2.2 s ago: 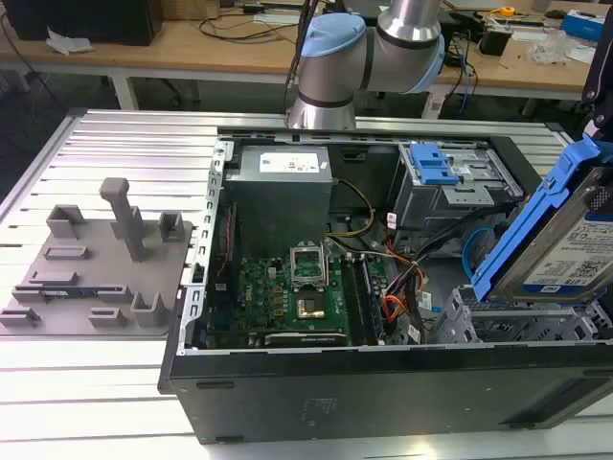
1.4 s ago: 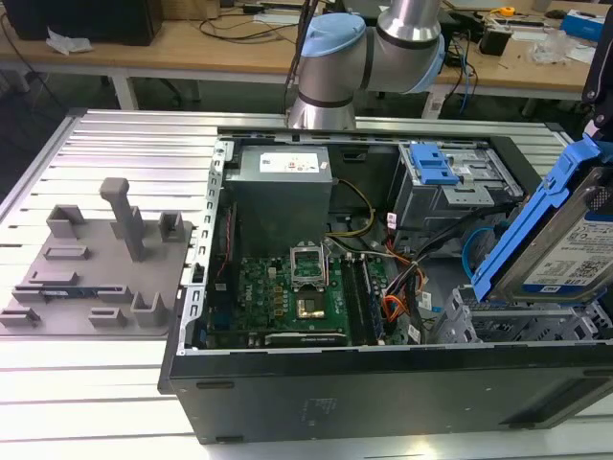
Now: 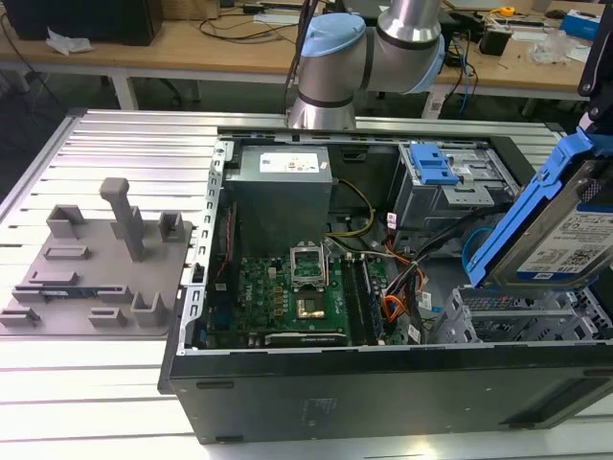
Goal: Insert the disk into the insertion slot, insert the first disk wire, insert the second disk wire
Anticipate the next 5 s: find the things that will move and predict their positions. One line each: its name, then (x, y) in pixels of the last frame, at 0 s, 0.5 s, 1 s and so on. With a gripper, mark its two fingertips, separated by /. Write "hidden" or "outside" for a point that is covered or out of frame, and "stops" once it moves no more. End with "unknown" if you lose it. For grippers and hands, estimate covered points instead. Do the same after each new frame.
gripper: (577, 173)/(598, 200) (583, 173)/(604, 201) (586, 174)/(608, 201) (586, 174)/(607, 201) (582, 174)/(604, 201) (578, 172)/(599, 199) (574, 170)/(594, 196) (571, 169)/(590, 195) (568, 171)/(588, 196) (566, 174)/(585, 199) (563, 176)/(582, 202)

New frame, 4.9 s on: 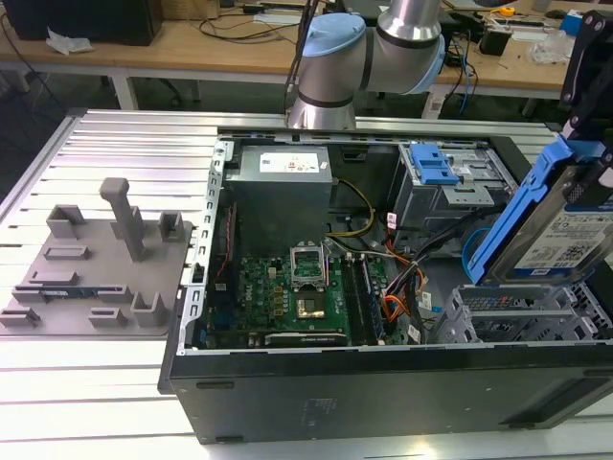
hard disk in blue caddy: (564, 217) (564, 218) (563, 221) (561, 226) (560, 229) (559, 231) (558, 233) (556, 236) (554, 240) (552, 244) (550, 248)
gripper: (564, 176)/(583, 201) (564, 177)/(583, 203) (563, 181)/(581, 207) (560, 187)/(579, 213) (558, 191)/(576, 217) (558, 193)/(576, 219) (556, 196)/(573, 222) (554, 199)/(572, 225) (554, 201)/(572, 227) (554, 205)/(571, 231) (550, 210)/(567, 236)

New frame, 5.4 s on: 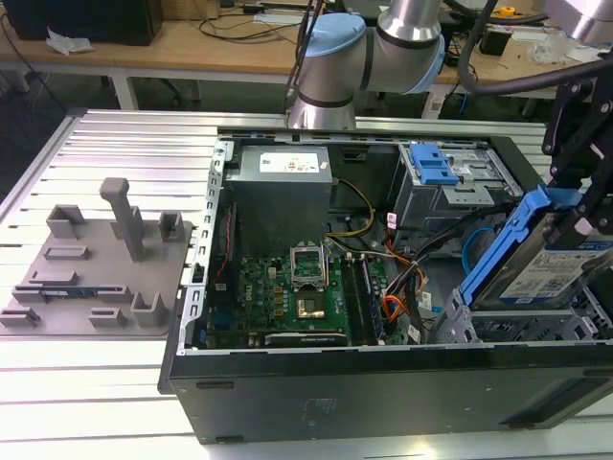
hard disk in blue caddy: (549, 251) (531, 275) (513, 300) (498, 319) stops
gripper: (546, 215)/(563, 241) (540, 224)/(555, 250) (531, 230)/(550, 262) (528, 221)/(557, 271) (528, 221)/(558, 271) (528, 222)/(558, 272) (529, 223)/(558, 272) (529, 223)/(559, 273) (529, 224)/(560, 273) (538, 242)/(577, 289) (552, 263)/(601, 309)

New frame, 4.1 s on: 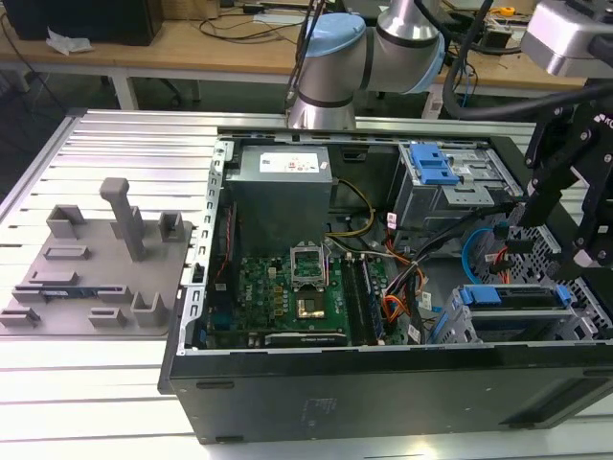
gripper: (530, 227)/(562, 275) (541, 247)/(583, 294) (552, 264)/(602, 310) (552, 269)/(598, 314) (552, 270)/(599, 315) (538, 247)/(579, 285) (526, 221)/(561, 252) (526, 206)/(560, 230) (539, 207)/(575, 228) (552, 212)/(579, 226) (550, 214)/(574, 228)

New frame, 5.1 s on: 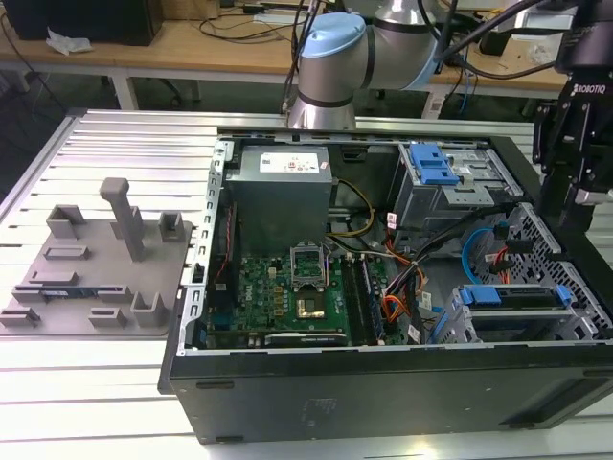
gripper: (550, 215)/(573, 229) (552, 216)/(574, 231) (546, 217)/(565, 232) (539, 217)/(559, 231) (533, 218)/(553, 233) (524, 222)/(542, 236) (522, 227)/(540, 241) (518, 232)/(536, 247) (517, 235)/(534, 249) stops

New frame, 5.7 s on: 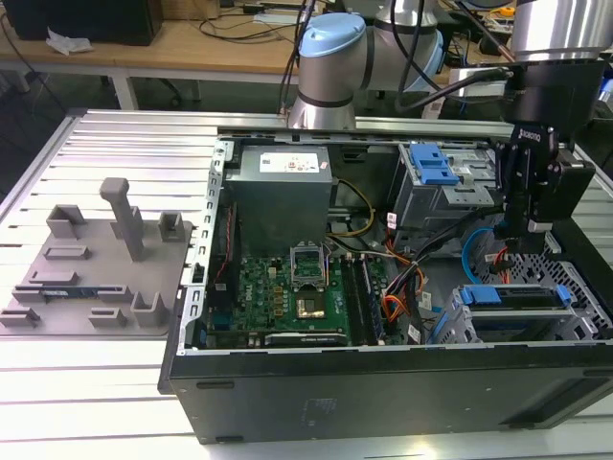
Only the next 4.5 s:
gripper: (514, 237)/(530, 252) (513, 237)/(530, 252) (514, 239)/(527, 250) (516, 240)/(525, 248) (519, 243)/(522, 245) (520, 243)/(523, 245) (518, 243)/(521, 246) (520, 244)/(523, 246) (524, 246)/(527, 248) (516, 241)/(519, 244)

